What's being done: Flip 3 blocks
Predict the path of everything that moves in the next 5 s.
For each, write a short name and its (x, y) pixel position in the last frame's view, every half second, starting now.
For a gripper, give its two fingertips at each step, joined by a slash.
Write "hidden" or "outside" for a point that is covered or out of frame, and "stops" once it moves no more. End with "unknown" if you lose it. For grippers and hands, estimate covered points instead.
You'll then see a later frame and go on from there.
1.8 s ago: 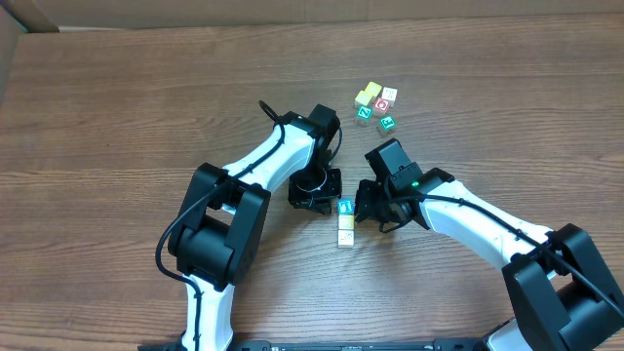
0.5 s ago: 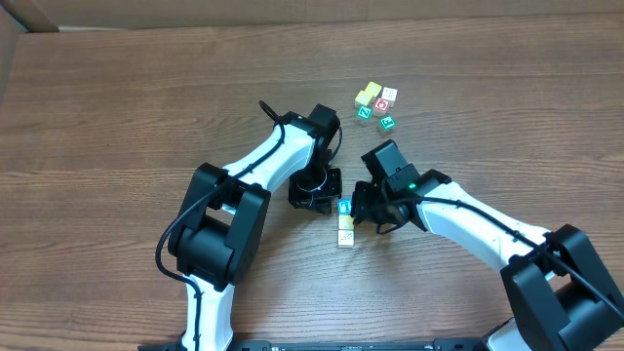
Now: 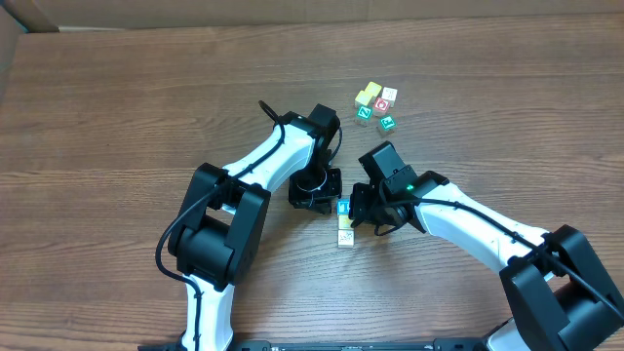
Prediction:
robot's left gripper: (327, 212)/(327, 212) (332, 213)/(332, 213) (334, 213)/(334, 213) (320, 229)/(320, 229) (312, 222)/(312, 222) (265, 204)/(267, 203) (247, 212)/(286, 195) (248, 200)/(287, 183) (252, 171)/(289, 156) stops
robot's right gripper: (359, 212)/(359, 212) (363, 212)/(363, 212) (363, 213)/(363, 213) (385, 232)/(385, 232) (374, 252)/(374, 252) (335, 241)/(335, 241) (322, 233)/(323, 233) (325, 237)/(325, 237) (332, 238)/(332, 238) (340, 239)/(340, 239) (340, 239)/(340, 239)

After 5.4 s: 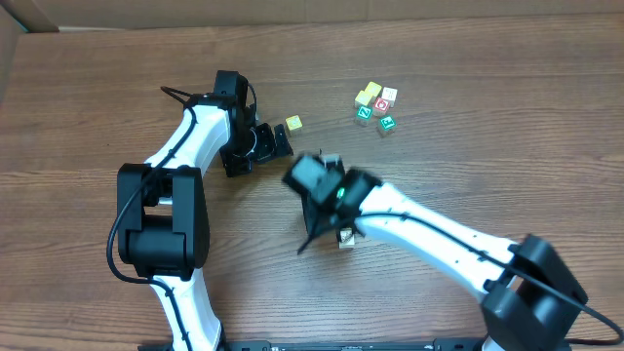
robot's right gripper: (331, 215)/(335, 214) (355, 157)/(404, 161) (360, 154)/(408, 159) (373, 132)/(427, 140) (478, 133)/(536, 148) outside outside (609, 197)/outside (568, 184)/(590, 193) (535, 180)/(559, 195) (521, 181)/(556, 196)

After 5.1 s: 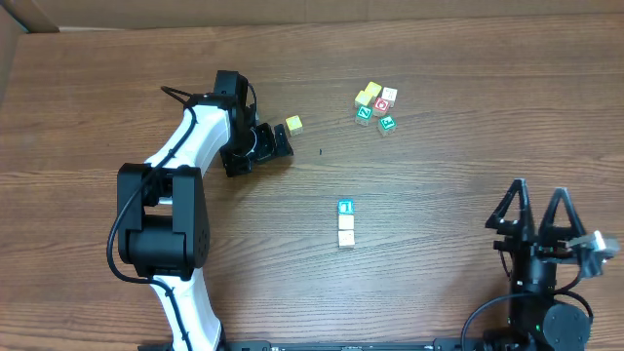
robot's left gripper: (252, 170)/(290, 155) (252, 170)/(290, 155) (252, 170)/(290, 155) (252, 170)/(290, 155) (252, 170)/(290, 155) (252, 170)/(290, 155) (248, 150)/(288, 135) (166, 154)/(229, 161) (124, 285)/(190, 290) (108, 262)/(174, 267) (117, 208)/(185, 229)
robot's right gripper: (517, 181)/(562, 191) (473, 191)/(533, 185) (461, 201)/(516, 195) stops

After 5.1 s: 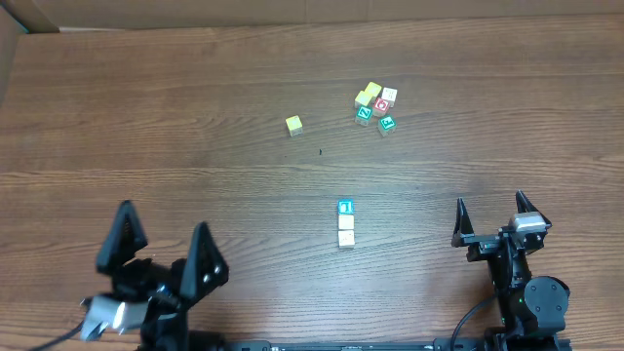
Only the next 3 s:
robot's left gripper: (133, 199)/(197, 216) (180, 190)/(231, 196) (199, 206)/(248, 208) stops

